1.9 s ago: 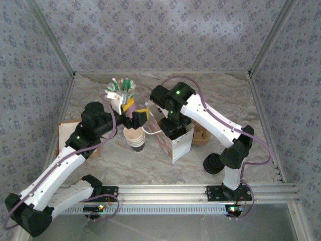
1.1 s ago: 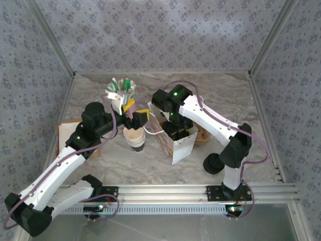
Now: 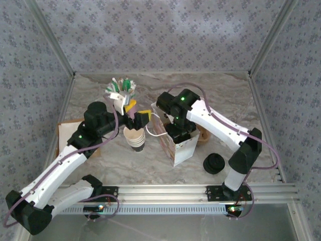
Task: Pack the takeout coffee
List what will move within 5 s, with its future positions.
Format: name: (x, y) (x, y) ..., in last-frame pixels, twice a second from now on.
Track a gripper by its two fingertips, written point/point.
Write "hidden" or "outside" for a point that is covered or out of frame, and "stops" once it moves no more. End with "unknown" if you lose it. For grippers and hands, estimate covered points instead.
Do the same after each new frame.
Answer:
robot's left gripper: (136, 102)/(150, 111) (136, 102)/(150, 111) (137, 102)/(150, 111) (137, 103)/(151, 112) (136, 104)/(150, 116) (133, 105)/(149, 117) (133, 107)/(149, 118) (135, 108)/(151, 118) stops

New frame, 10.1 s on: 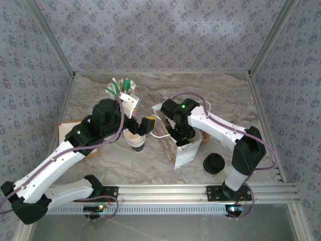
robot's left gripper: (139, 107)/(155, 118) (139, 107)/(155, 118) (140, 107)/(156, 118) (140, 107)/(156, 118) (140, 107)/(156, 118) (140, 107)/(156, 118) (140, 107)/(156, 118) (140, 107)/(156, 118) (142, 108)/(158, 118) (144, 108)/(156, 116) (145, 109)/(156, 115)

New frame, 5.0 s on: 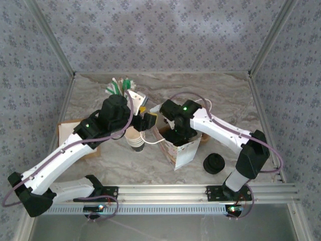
robot's left gripper: (145, 109)/(156, 115) (145, 109)/(157, 116) (144, 109)/(158, 117) (143, 108)/(159, 118) (143, 108)/(159, 118) (144, 108)/(159, 119) (144, 107)/(159, 118) (144, 107)/(159, 118) (146, 105)/(161, 115) (150, 102)/(165, 112) (149, 99)/(165, 110)
robot's right gripper: (169, 146)/(186, 138) (170, 143)/(186, 135) (171, 142)/(185, 135) (171, 141)/(185, 134) (171, 141)/(185, 135) (172, 140)/(186, 134) (173, 138)/(186, 132) (174, 134)/(188, 129) (178, 129)/(191, 124) (180, 124)/(192, 120) (187, 117)/(200, 113)

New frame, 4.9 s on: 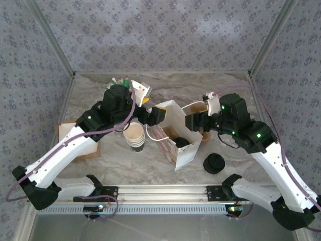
robot's left gripper: (150, 99)/(165, 110) (144, 96)/(160, 107) (133, 98)/(151, 107) (121, 104)/(140, 109) (111, 108)/(130, 110) (102, 108)/(121, 105) (105, 93)/(119, 90) (111, 84)/(119, 83) (116, 83)/(121, 83) (118, 84)/(122, 84) (120, 82)/(121, 82)
robot's right gripper: (185, 118)/(198, 115) (195, 113)/(208, 110) (207, 110)/(224, 109) (214, 106)/(234, 109) (220, 105)/(237, 112) (214, 93)/(227, 103) (192, 83)/(202, 90) (175, 76)/(183, 81) (173, 76)/(180, 81) stops

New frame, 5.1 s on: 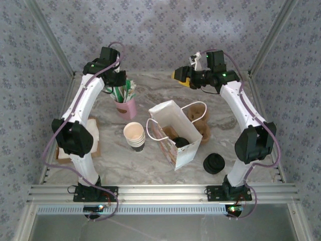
brown wrapped straw: (122, 93) (121, 91) (116, 86) (119, 82) (127, 78) (139, 79) (157, 92) (164, 106) (164, 108) (164, 112) (165, 113)
robot's left gripper: (120, 82)/(121, 82) (120, 80)/(120, 80) (112, 74)/(113, 74) (104, 70)/(104, 70) (108, 69)/(109, 69) (119, 68)/(119, 68) (142, 78)/(142, 78) (156, 93)/(156, 93) (157, 92)/(157, 92) (162, 99)/(162, 99) (167, 103)/(167, 103)
robot's right gripper: (172, 77)/(179, 82) (170, 78)/(177, 83) (169, 79)/(177, 84) (173, 76)/(182, 80) (179, 83)/(190, 85) (190, 90)/(203, 90) (198, 103)/(211, 102) (196, 112)/(208, 110) (193, 116)/(205, 114) (191, 117)/(203, 115) (190, 118)/(202, 115)

